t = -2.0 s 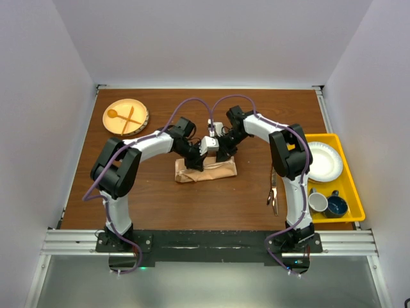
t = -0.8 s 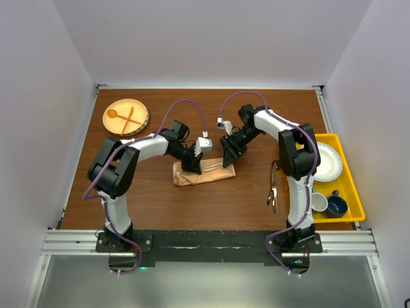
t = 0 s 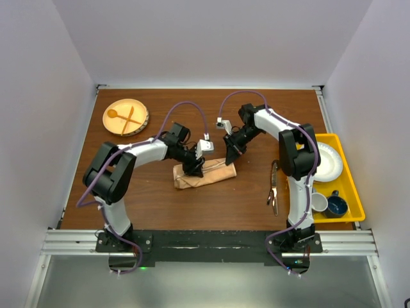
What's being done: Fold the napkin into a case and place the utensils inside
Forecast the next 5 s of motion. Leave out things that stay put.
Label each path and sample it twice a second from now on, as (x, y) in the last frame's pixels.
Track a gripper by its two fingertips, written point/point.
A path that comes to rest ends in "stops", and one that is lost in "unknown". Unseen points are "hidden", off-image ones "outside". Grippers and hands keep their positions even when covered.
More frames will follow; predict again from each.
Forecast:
peach cloth napkin: (204, 174) (203, 174) (202, 174) (201, 176) (200, 179) (200, 181) stops
robot's left gripper: (202, 169)/(203, 176) (220, 157)/(223, 168) (221, 164)/(222, 166) (221, 167)/(221, 167) (219, 175)/(219, 175) (218, 178)/(218, 178) (216, 177)/(216, 177) stops
robot's right gripper: (226, 164)/(226, 164) (225, 163)/(225, 163) (224, 164)/(224, 164) (225, 158)/(226, 158) (225, 162)/(225, 162) (225, 162)/(225, 162) (222, 167)/(223, 167) (223, 169)/(223, 169) (223, 167)/(223, 166) (217, 167)/(218, 165) (217, 169)/(220, 166)

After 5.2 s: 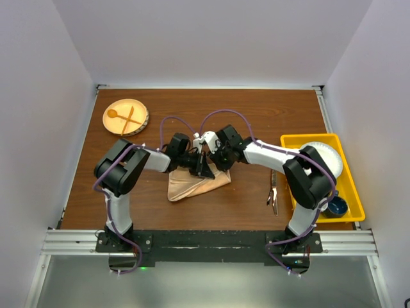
peach cloth napkin: (197, 181) (197, 181) (196, 180) (197, 177) (198, 174) stops
robot's left gripper: (214, 177)/(214, 177) (214, 177)/(214, 177) (213, 176)/(213, 176) (214, 172)/(214, 172) (216, 167)/(216, 167) (212, 168)/(212, 168) (212, 167)/(212, 167) (216, 165)/(216, 165) (215, 165)/(215, 165) (214, 164)/(215, 163) (202, 160)/(206, 159)

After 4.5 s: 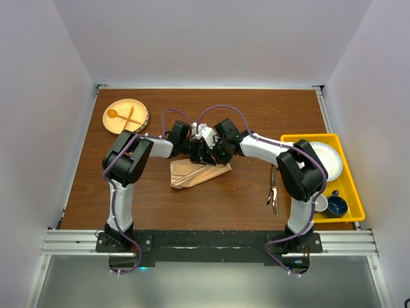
peach cloth napkin: (198, 171) (198, 171) (198, 171) (198, 171) (198, 171) (199, 169) (200, 165) stops
robot's left gripper: (214, 164)/(215, 164) (204, 160)/(207, 160) (183, 164)/(188, 165) (187, 166)/(191, 175) (188, 168)/(192, 178) (190, 175)/(190, 175) (191, 161)/(191, 161) stops
robot's right gripper: (218, 162)/(218, 162) (218, 162)/(218, 162) (218, 161)/(218, 161) (217, 160)/(217, 160) (217, 160)/(217, 160) (216, 160)/(216, 160) (216, 160)/(216, 160) (216, 159)/(216, 159) (216, 158)/(217, 158) (214, 156)/(220, 148) (217, 163)/(222, 156)

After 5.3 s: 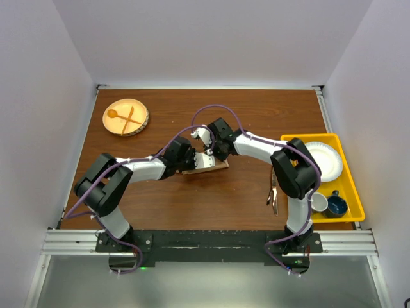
robot's left gripper: (191, 160)/(191, 160) (191, 160)/(191, 160) (191, 160)/(191, 160) (191, 160)/(191, 160) (191, 160)/(191, 160) (192, 160)/(192, 160) (192, 160)/(192, 160) (191, 160)/(191, 160) (191, 160)/(191, 160) (186, 154)/(187, 157) (169, 144)/(174, 148)
robot's right gripper: (219, 157)/(219, 156) (224, 150)/(224, 150) (218, 151)/(225, 143) (210, 154)/(218, 145) (216, 154)/(218, 151) (216, 152)/(221, 144) (213, 158)/(217, 145) (216, 156)/(218, 150) (218, 150)/(218, 150) stops

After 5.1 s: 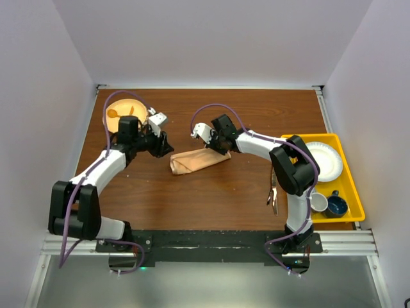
robot's left gripper: (170, 145)/(174, 149) (189, 161)/(191, 161) (193, 164)/(194, 164) (194, 164)/(194, 164) (194, 164)/(194, 164) (193, 164)/(194, 164) (204, 160)/(206, 160) (200, 160)/(203, 159) (194, 124)/(199, 134) (201, 145)/(202, 155) (203, 153)/(203, 155)
robot's right gripper: (218, 149)/(218, 149) (218, 149)/(218, 149) (218, 149)/(218, 149) (214, 138)/(217, 133) (224, 154)/(225, 154) (224, 157)/(225, 157) stops

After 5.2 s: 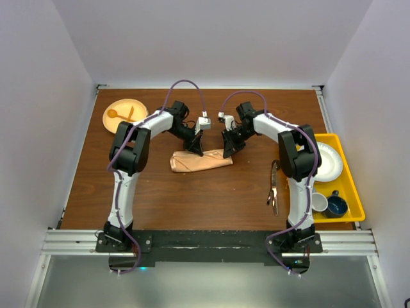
peach cloth napkin: (201, 160) (201, 157) (201, 149) (201, 148) (202, 150) (202, 151) (203, 148) (204, 144) (204, 145) (204, 149) (205, 150)
robot's left gripper: (203, 154)/(203, 154) (201, 150)/(201, 150) (202, 146)/(202, 146) (203, 146)/(203, 146) (204, 147)/(204, 147) (204, 147)/(204, 147) (193, 122)/(196, 141) (155, 103)/(169, 117) (152, 113)/(166, 125) (152, 116)/(166, 127) (176, 126)/(188, 127)
robot's right gripper: (225, 158)/(226, 157) (221, 148)/(229, 145) (218, 132)/(225, 123) (209, 153)/(212, 144) (207, 150)/(210, 145) (207, 152)/(207, 152) (212, 146)/(212, 146) (212, 136)/(212, 135) (211, 150)/(211, 148) (204, 166)/(206, 148) (223, 144)/(226, 139)

